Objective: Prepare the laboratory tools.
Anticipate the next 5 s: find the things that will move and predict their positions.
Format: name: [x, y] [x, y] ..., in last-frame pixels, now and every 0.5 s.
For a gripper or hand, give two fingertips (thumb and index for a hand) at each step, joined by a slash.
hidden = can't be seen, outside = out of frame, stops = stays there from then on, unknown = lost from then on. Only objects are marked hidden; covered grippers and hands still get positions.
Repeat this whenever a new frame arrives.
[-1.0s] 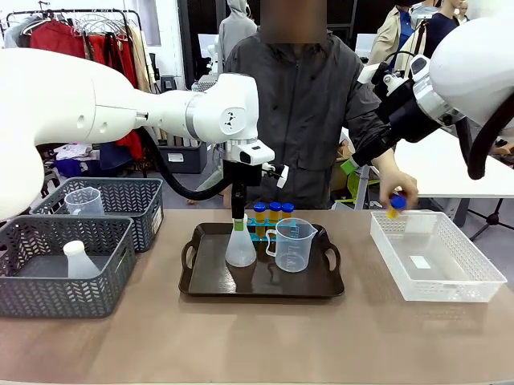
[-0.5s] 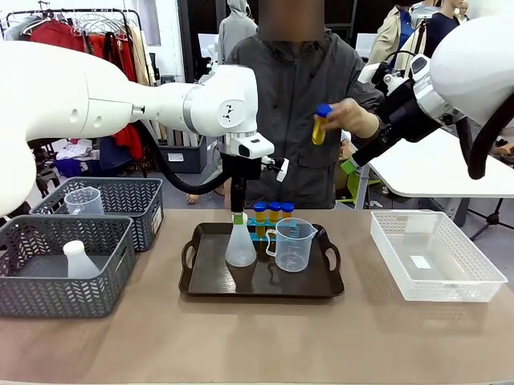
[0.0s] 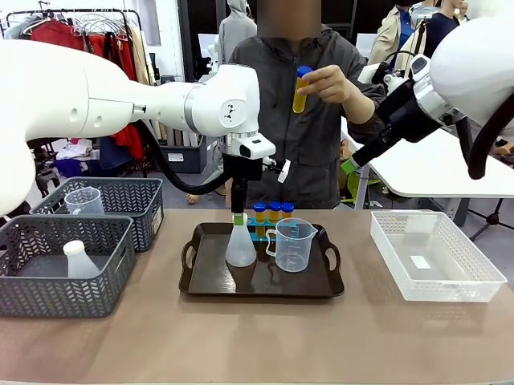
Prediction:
blue-capped test tube with yellow liquid: [301, 89] [296, 63] [290, 11] [290, 8] [289, 11] [280, 39] [257, 131] [248, 205] [248, 221] stops
hand on the left: [234, 206]/[230, 213] [234, 206]/[231, 213] [234, 206]/[231, 213] [236, 206]/[232, 213] [237, 206]/[233, 213] [239, 205]/[234, 212] [238, 203]/[234, 210] [240, 201]/[238, 208] [244, 197]/[242, 205] [247, 199]/[243, 207] [249, 200]/[245, 209]
hand on the right: [307, 79]/[303, 77] [301, 48]/[293, 44] [304, 2]/[292, 0] outside outside [289, 26]/[279, 20] [261, 117]/[255, 110] [251, 191]/[243, 189] [251, 205]/[243, 206] [295, 207]/[294, 210] [339, 208]/[345, 214]
robot's left gripper: [240, 225]/[244, 209] [239, 226]/[244, 210] [239, 226]/[244, 210] [239, 226]/[244, 210] [241, 214]/[247, 197] [227, 193]/[234, 172] [210, 176]/[213, 155] [205, 164]/[205, 144] [202, 160]/[201, 140] stops

